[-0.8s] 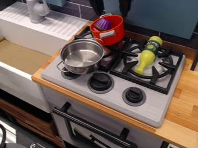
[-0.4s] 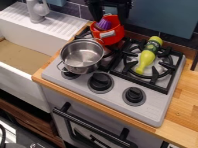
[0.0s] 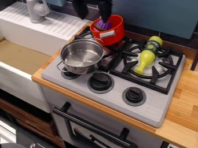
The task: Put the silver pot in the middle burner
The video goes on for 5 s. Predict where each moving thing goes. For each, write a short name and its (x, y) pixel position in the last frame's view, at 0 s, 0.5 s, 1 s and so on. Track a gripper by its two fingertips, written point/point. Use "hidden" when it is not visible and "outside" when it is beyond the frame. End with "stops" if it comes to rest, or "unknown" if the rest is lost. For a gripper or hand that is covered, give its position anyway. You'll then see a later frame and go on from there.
silver pot: (82, 57) (82, 57) (82, 57) (82, 57) (83, 57) (85, 58) (91, 64) (100, 63) (104, 64) (108, 65) (111, 65)
black robot gripper: (83, 19)/(105, 22) (75, 27)/(95, 31) (66, 36)/(84, 41) (60, 44)/(77, 50) (64, 54)/(80, 58) (66, 60)/(74, 61) (71, 65)/(75, 66) (78, 66)/(83, 67) (82, 66)/(87, 68) (86, 67)/(91, 68) (87, 65)/(95, 66)

